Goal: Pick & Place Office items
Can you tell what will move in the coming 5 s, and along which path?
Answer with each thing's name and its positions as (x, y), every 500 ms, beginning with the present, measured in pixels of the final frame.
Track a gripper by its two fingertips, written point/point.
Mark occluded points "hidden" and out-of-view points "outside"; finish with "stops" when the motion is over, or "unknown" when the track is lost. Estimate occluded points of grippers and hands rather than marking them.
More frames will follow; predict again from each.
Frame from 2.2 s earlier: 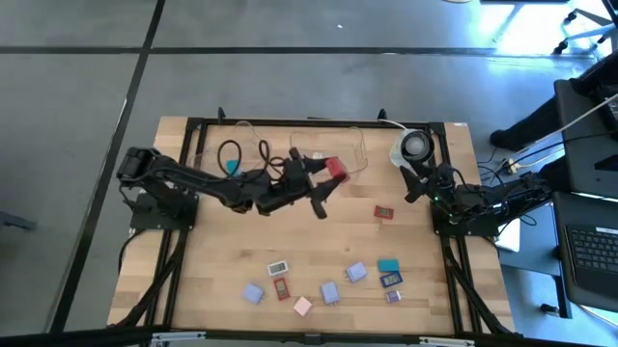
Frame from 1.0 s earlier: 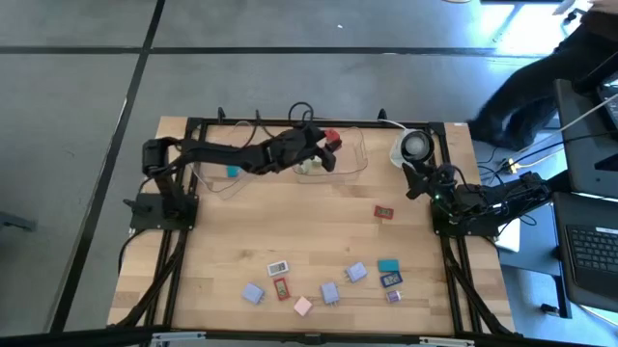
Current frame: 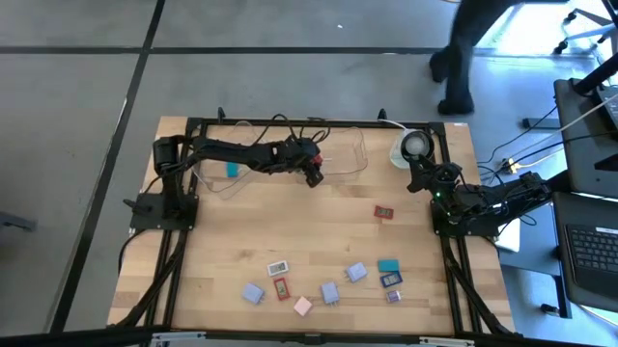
red charger: (315, 160) (314, 162) (313, 164) (312, 168) (311, 171) stops
red eraser: (383, 212) (383, 212) (383, 212) (383, 212) (383, 212) (383, 212) (383, 212) (383, 212) (383, 211) (374, 185) (372, 146)
robot's left gripper: (313, 155)/(320, 164) (310, 158)/(316, 169) (311, 158)/(318, 169) (321, 149)/(329, 162) (339, 139)/(347, 153) (346, 150)/(354, 165) (348, 159)/(356, 173) (349, 159)/(356, 175) (347, 160)/(353, 177) (327, 147)/(336, 162) (319, 144)/(329, 157)
robot's right gripper: (410, 158)/(420, 155) (410, 158)/(419, 155) (410, 158)/(419, 155) (405, 162)/(413, 158) (394, 177)/(399, 169) (381, 213)/(384, 200) (381, 221)/(385, 208) (384, 220)/(389, 207) (383, 218)/(387, 210) (371, 196)/(376, 190) (374, 143)/(383, 136)

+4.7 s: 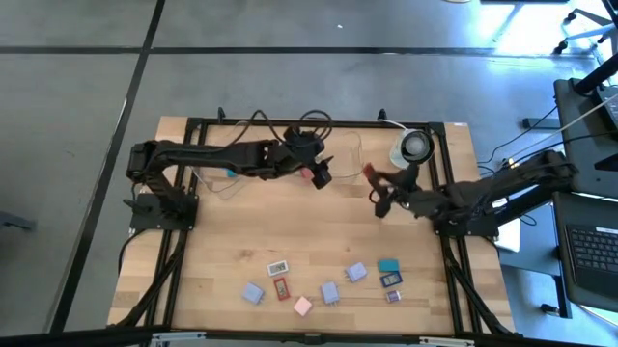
red eraser: (370, 173) (373, 132) (351, 136) (338, 149) (330, 148) (328, 149) (328, 149) (329, 150) (328, 146) hidden hidden
robot's left gripper: (322, 142)/(332, 156) (323, 155)/(333, 168) (328, 158)/(335, 172) (318, 135)/(328, 143) (325, 143)/(334, 150) (322, 145)/(330, 152) (324, 148)/(328, 150) (325, 148)/(327, 150) (325, 147)/(327, 149) (285, 127)/(289, 129) (226, 155)/(231, 157)
robot's right gripper: (369, 178)/(376, 171) (371, 137)/(379, 129) (347, 144)/(355, 134) (335, 155)/(342, 143) (325, 156)/(330, 144) (327, 154)/(333, 143) (327, 154)/(333, 143) (325, 157)/(332, 143) (323, 164)/(332, 145) (339, 172)/(348, 154) (341, 192)/(351, 179)

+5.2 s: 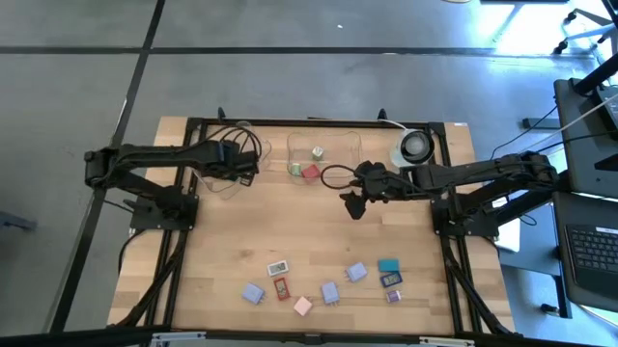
lavender charger: (356, 272) (356, 272) (356, 272) (356, 272) (356, 272) (356, 272) (356, 272) hidden hidden hidden (318, 164)
robot's left gripper: (226, 168)/(230, 170) (219, 172)/(222, 174) (216, 169)/(223, 174) (220, 157)/(229, 164) (232, 174)/(241, 179) (241, 191)/(250, 195) (259, 178)/(267, 182) (275, 176)/(283, 181) (277, 171)/(284, 177) (277, 161)/(284, 169) (271, 140)/(279, 147)
robot's right gripper: (340, 197)/(349, 185) (337, 205)/(349, 197) (340, 223)/(351, 215) (357, 259)/(359, 243) (369, 274)/(360, 257) (369, 284)/(356, 269) (361, 283)/(349, 268) (358, 279)/(350, 267) (359, 250)/(355, 237) (327, 192)/(335, 181) (309, 170)/(316, 160)

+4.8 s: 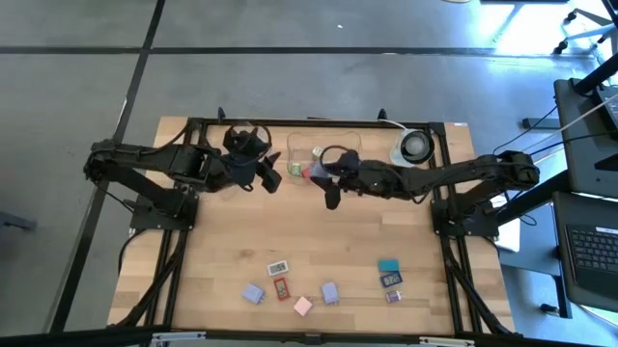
lavender charger: (318, 171) (319, 154) (325, 141) (330, 144) (333, 146) hidden hidden hidden (331, 171) stops
robot's left gripper: (272, 145)/(280, 152) (269, 133)/(277, 140) (271, 128)/(277, 137) (270, 126)/(276, 134) (270, 117)/(276, 125) (270, 117)/(277, 124) (269, 118)/(276, 126) (269, 118)/(275, 126) (266, 121)/(273, 128) (266, 124)/(272, 131) (269, 128)/(274, 136)
robot's right gripper: (311, 176)/(317, 166) (311, 159)/(318, 153) (318, 143)/(327, 140) (324, 149)/(334, 148) (317, 148)/(326, 144) (316, 158)/(326, 152) (317, 162)/(327, 156) (316, 162)/(327, 155) (327, 169)/(337, 161) (367, 229)/(375, 217) (376, 267)/(378, 248)

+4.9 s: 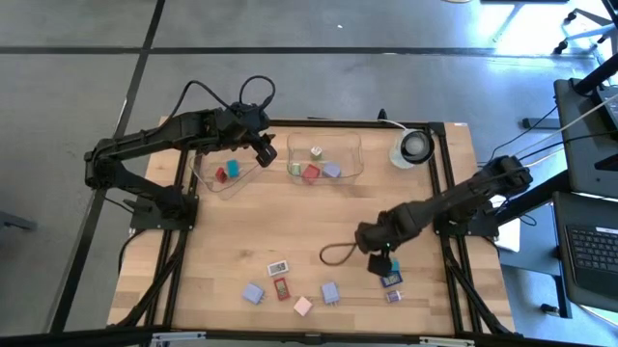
teal eraser: (388, 265) hidden hidden hidden hidden hidden (333, 164) (326, 146) (331, 134) (334, 125) (334, 121)
robot's left gripper: (269, 128)/(274, 136) (269, 128)/(274, 136) (267, 126)/(273, 134) (267, 126)/(273, 133) (267, 126)/(273, 133) (268, 126)/(275, 133) (277, 139)/(282, 148) (289, 140)/(292, 151) (305, 136)/(310, 154) (322, 121)/(330, 141) (323, 116)/(331, 133)
robot's right gripper: (375, 263)/(378, 245) (382, 272)/(382, 254) (385, 273)/(383, 254) (383, 266)/(383, 253) (377, 257)/(379, 248) (351, 188)/(359, 183) (327, 158)/(333, 153) (326, 137)/(328, 135) (334, 125)/(335, 122) (337, 117)/(340, 114) (335, 116)/(338, 112)

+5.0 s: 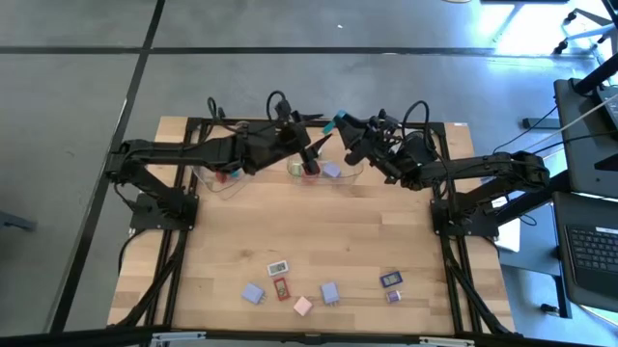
teal eraser: (334, 121) (332, 121) (334, 122) (324, 119) (300, 128) (270, 146) (245, 158) (241, 156) (240, 161) (240, 168) (239, 168)
robot's left gripper: (323, 116)/(331, 133) (328, 123)/(331, 131) (329, 124)/(331, 129) (323, 125)/(325, 130) (298, 120)/(300, 124) (250, 152)/(252, 155) (241, 165)/(243, 167) (238, 158)/(240, 161) (238, 163)/(241, 165) (234, 165)/(239, 170) (246, 147)/(252, 153)
robot's right gripper: (335, 116)/(338, 112) (334, 117)/(337, 113) (328, 125)/(333, 118) (330, 135)/(340, 123) (345, 150)/(353, 139) (344, 172)/(354, 162) (344, 185)/(353, 174) (338, 223)/(346, 210) (342, 244)/(350, 230) (341, 242)/(349, 228) (366, 271)/(367, 251)

